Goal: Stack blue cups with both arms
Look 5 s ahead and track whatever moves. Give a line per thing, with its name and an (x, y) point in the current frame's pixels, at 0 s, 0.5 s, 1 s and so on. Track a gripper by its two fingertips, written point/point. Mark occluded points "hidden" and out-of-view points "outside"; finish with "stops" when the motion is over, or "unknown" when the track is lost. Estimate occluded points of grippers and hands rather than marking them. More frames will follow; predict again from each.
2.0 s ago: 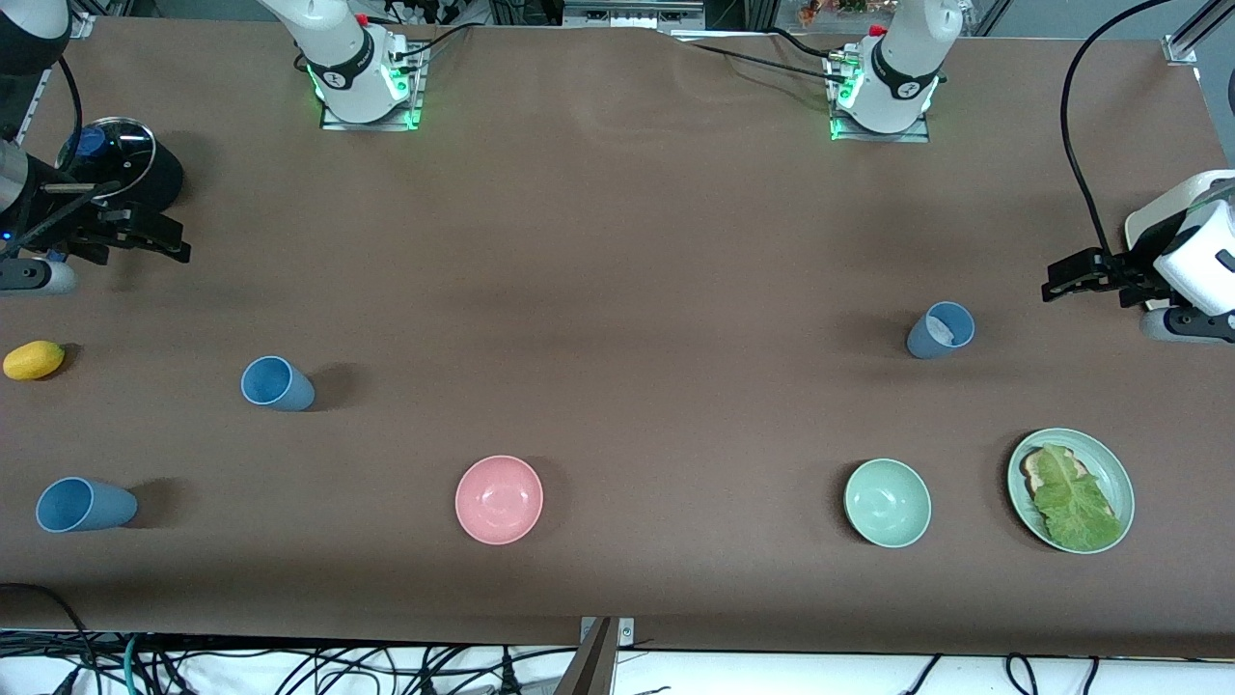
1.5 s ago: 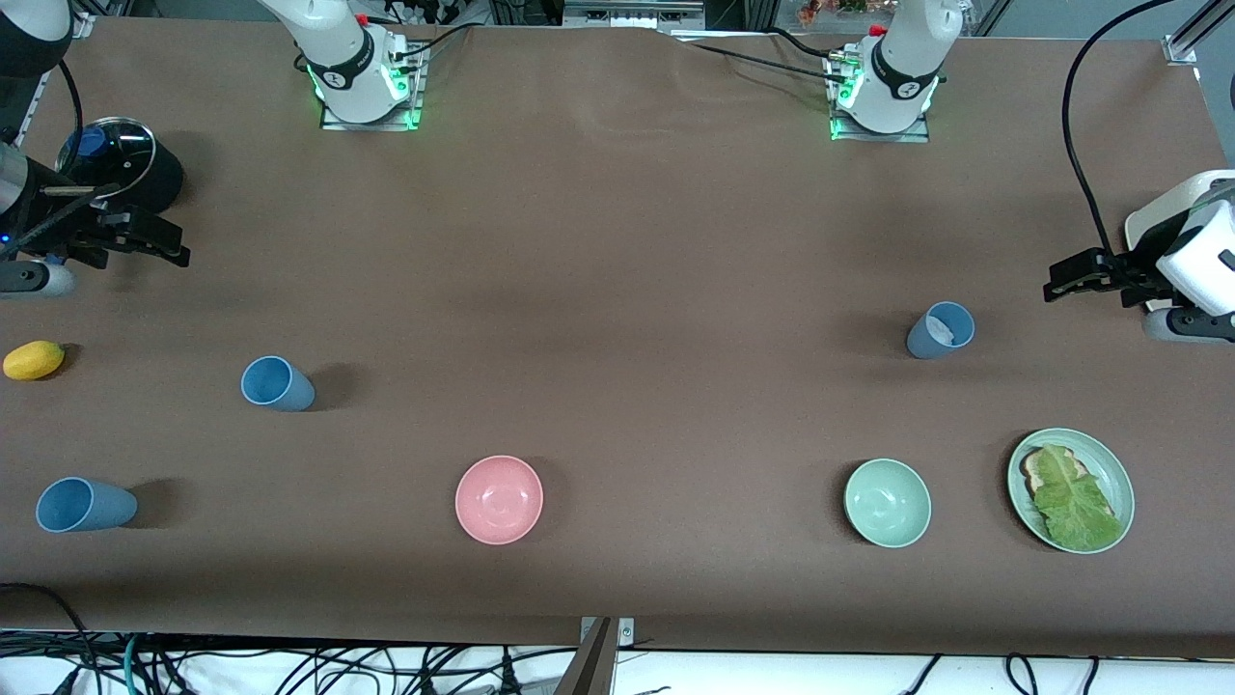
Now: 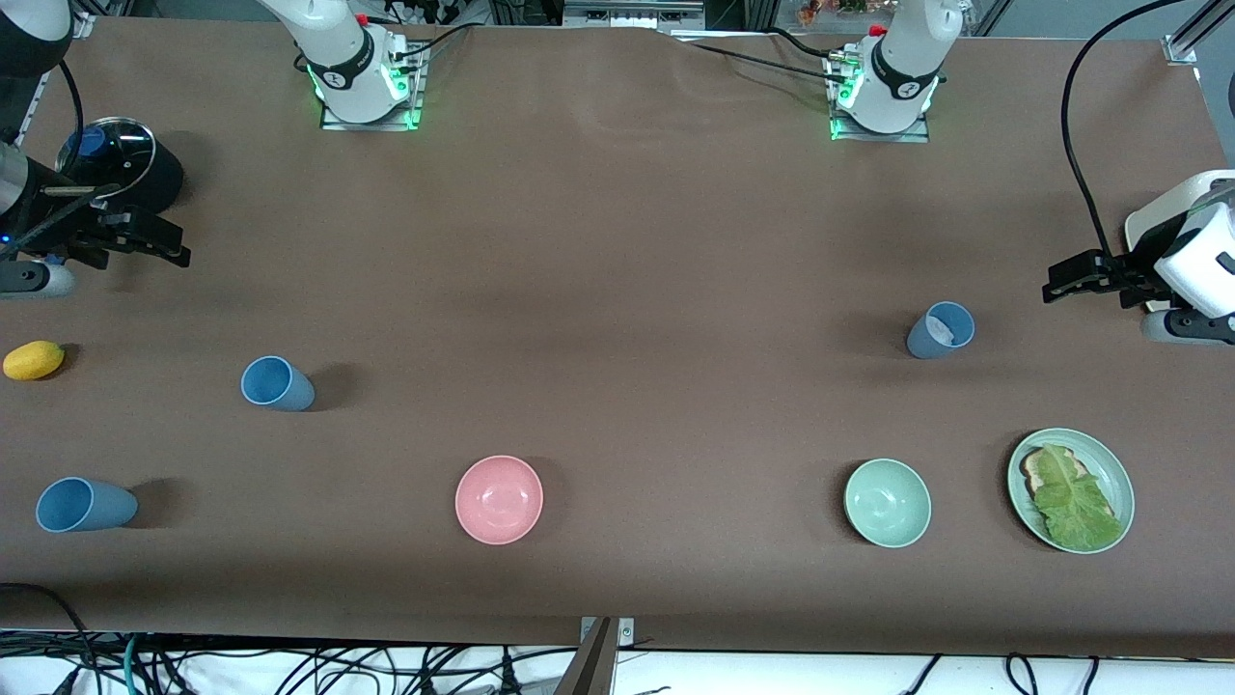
pale blue cup: (942, 330) (942, 330) (942, 330) (942, 330) (942, 330) (942, 330) (942, 330) (941, 329) (929, 323) (849, 313) (734, 304)
robot's left gripper: (1047, 295)/(1118, 300) (1046, 295)/(1117, 300) (1046, 295)/(1117, 300) (1046, 295)/(1117, 300) (1037, 301)/(1107, 305) (995, 333)/(1053, 334) (969, 307)/(1022, 307) (952, 313)/(997, 314) (954, 320)/(958, 320) (875, 312)/(875, 312) (735, 280)/(736, 280)
robot's right gripper: (108, 262)/(183, 261) (108, 262)/(183, 261) (108, 262)/(183, 261) (109, 279)/(183, 277) (156, 322)/(221, 323) (146, 352)/(212, 350) (179, 379)/(237, 376) (199, 386)/(254, 382) (204, 387)/(258, 384) (217, 391)/(266, 388) (244, 390)/(260, 389)

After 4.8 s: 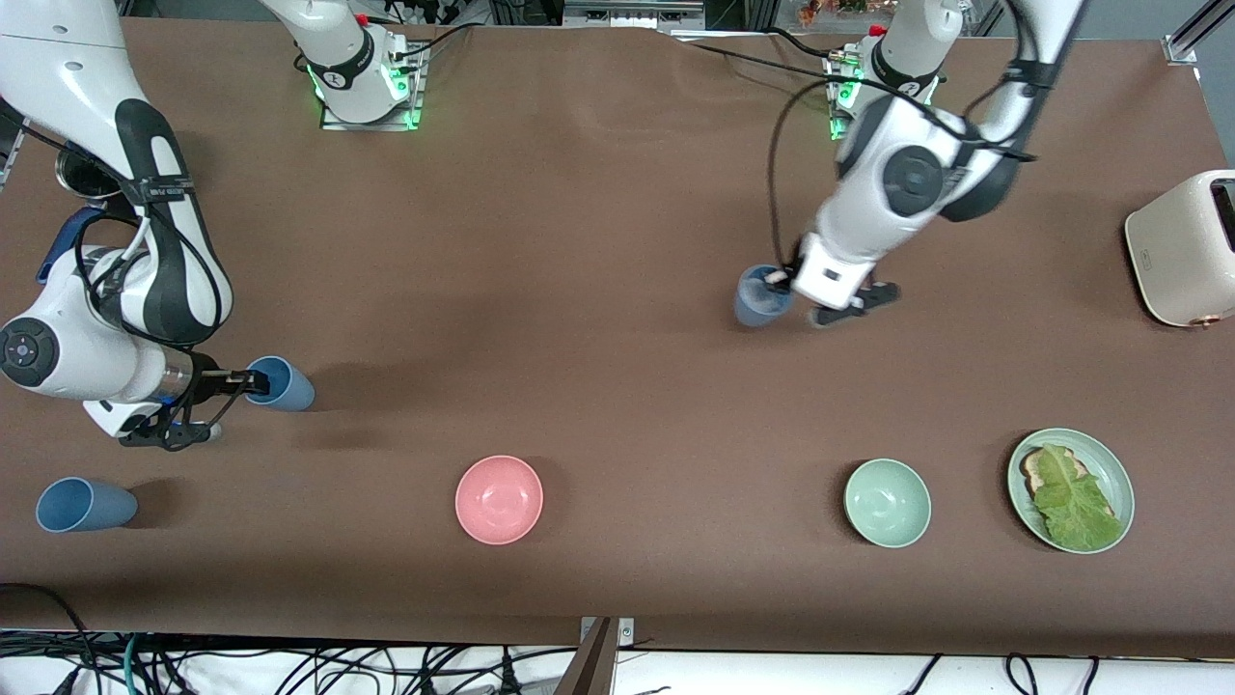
blue cup: (278, 384) (280, 388) (283, 389) (396, 354) (508, 319) (623, 281) (671, 280) (687, 295) (686, 304) (685, 312) (683, 316)
pale blue cup: (762, 297) (681, 318) (683, 330) stops
robot's left gripper: (779, 286)/(780, 286) (700, 310)/(700, 310) (693, 326)/(715, 317) (762, 350)/(815, 333) (902, 368)/(957, 359) (997, 342)/(1055, 341) (1002, 275)/(1069, 276) (1019, 251)/(1092, 252) stops
robot's right gripper: (235, 390)/(264, 389) (252, 389)/(254, 389) (249, 392)/(252, 392) (298, 380)/(301, 380) (465, 330)/(468, 330) (597, 274)/(600, 275) (653, 269)/(656, 270) (660, 285)/(662, 286) (663, 305)/(666, 306) (660, 310)/(663, 311) (657, 298)/(659, 299)

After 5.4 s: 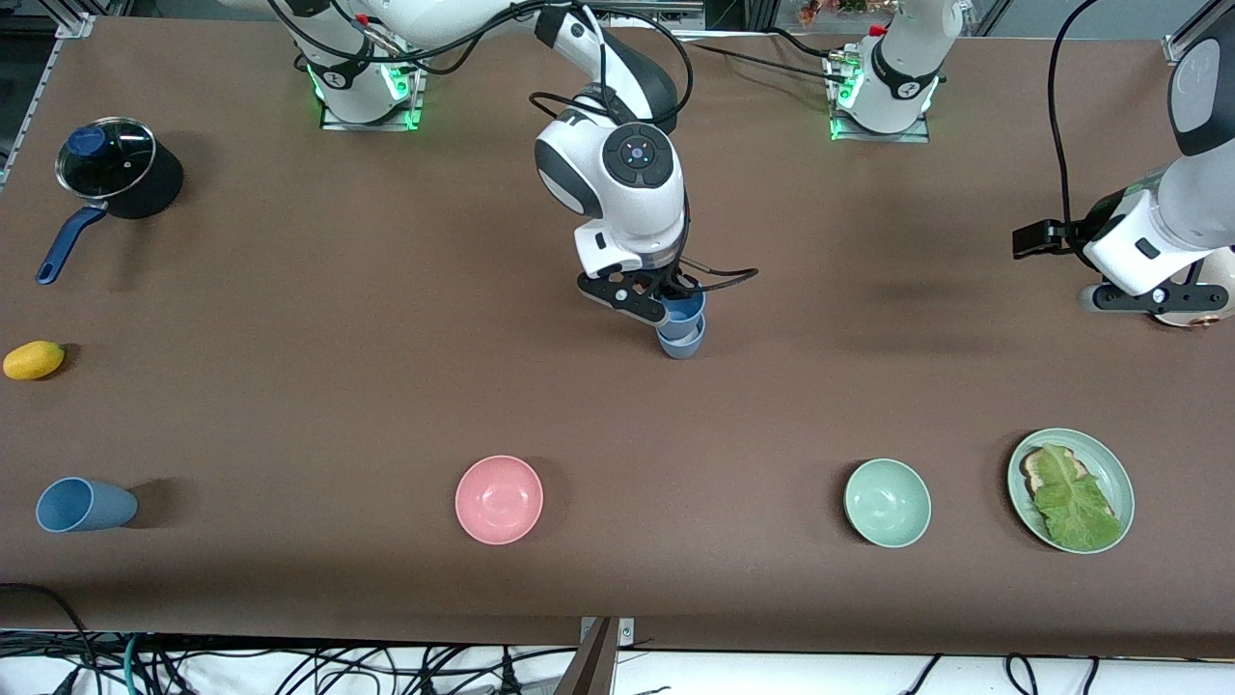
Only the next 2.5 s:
robot's left gripper: (1018, 251)/(1089, 251) (1018, 252)/(1091, 252) (1043, 255)/(1114, 252) (1045, 255)/(1118, 260) (1044, 261)/(1118, 267) (1047, 265)/(1121, 271)
robot's right gripper: (654, 296)/(657, 298) (631, 300)/(660, 314) (564, 322)/(620, 344) (393, 359)/(456, 374) (240, 325)/(305, 337) (193, 262)/(261, 272)

